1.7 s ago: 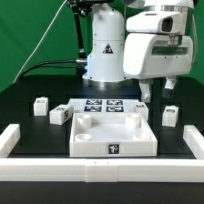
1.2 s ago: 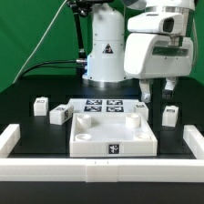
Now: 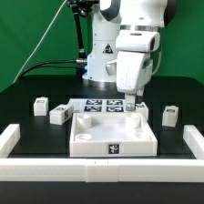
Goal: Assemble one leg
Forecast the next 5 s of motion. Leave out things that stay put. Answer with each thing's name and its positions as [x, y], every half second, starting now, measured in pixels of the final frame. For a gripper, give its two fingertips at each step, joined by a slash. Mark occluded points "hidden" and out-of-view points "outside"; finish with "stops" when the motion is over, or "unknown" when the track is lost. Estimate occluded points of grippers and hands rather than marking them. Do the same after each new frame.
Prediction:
white square tabletop: [112, 134] [112, 134] [112, 134] [112, 134] [111, 135] [111, 133] [120, 137] [141, 140] [150, 141] [150, 144] [152, 145]
gripper: [131, 110]/[137, 104] [127, 114]/[125, 106] [111, 118]/[109, 110] [116, 127]/[113, 117] [114, 124]/[113, 120] [114, 123]/[114, 122] [118, 125]/[118, 124] [145, 128]/[145, 127] [145, 129]/[145, 128] [139, 132]/[139, 131] [152, 132]/[151, 131]

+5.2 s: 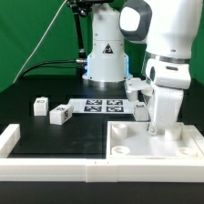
gripper: [151, 132]/[151, 131] [153, 137]/[149, 126] [153, 138]/[149, 125] [159, 118]/[157, 109] [158, 116]/[161, 108] [153, 113]/[172, 109] [154, 111]/[182, 111] [157, 110]/[186, 113] [154, 108]/[182, 112] [150, 105]/[177, 111] [154, 105]/[183, 109]

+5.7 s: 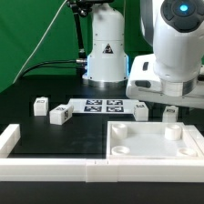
white table leg with markers: [170, 116] [170, 116] [170, 116] [169, 115] [169, 112] [171, 98] [174, 95] [176, 93] [177, 91] [174, 89] [167, 90]
gripper: [157, 109]/[185, 112] [157, 114]/[184, 118] [156, 115]/[183, 119] [163, 116]/[175, 118] [163, 115]/[175, 117] [163, 93]/[176, 95] [168, 95]/[182, 97] [170, 95]/[183, 95] [169, 86]/[183, 85] [165, 88]/[179, 87] [160, 86]/[175, 85]

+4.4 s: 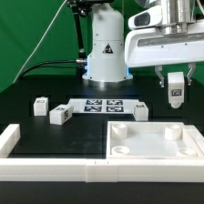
white table leg with markers: [176, 90] [168, 89] [164, 94] [185, 109] [185, 111] [186, 116] [187, 122] [189, 128] [189, 132] stops
gripper: [168, 87]/[182, 86] [161, 86]/[175, 84] [156, 89]/[170, 89] [175, 102]/[192, 101] [179, 105]/[195, 104] [176, 110]/[192, 109] [177, 118]/[194, 117] [181, 120]/[198, 119] [181, 126]/[197, 126] [172, 128]/outside [170, 128]/outside

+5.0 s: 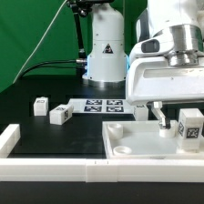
gripper: [170, 128]/outside [171, 125]/outside [168, 123]/outside [169, 123]/outside [179, 122]/[196, 121] [179, 122]/[197, 122] [180, 121]/[196, 125] [183, 120]/[193, 126] [173, 121]/[202, 130] [168, 124]/outside [168, 126]/[202, 122]

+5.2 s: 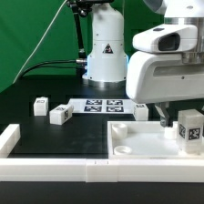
white square tabletop: [155, 145] [149, 145] [152, 145] [155, 145] stops
white table leg with markers: [190, 134] [185, 134] [188, 134] [188, 134] [190, 134] [190, 134] [190, 134] [189, 134] [189, 134] [190, 135] [190, 136]
gripper: [169, 126]/[201, 122] [177, 125]/[193, 123] [180, 123]/[198, 126] [184, 122]/[195, 128] [181, 121]/[199, 129] [171, 123]/outside [171, 126]/outside [178, 126]/[202, 125] [181, 125]/[199, 126] [179, 124]/[193, 129] [181, 124]/[191, 130]

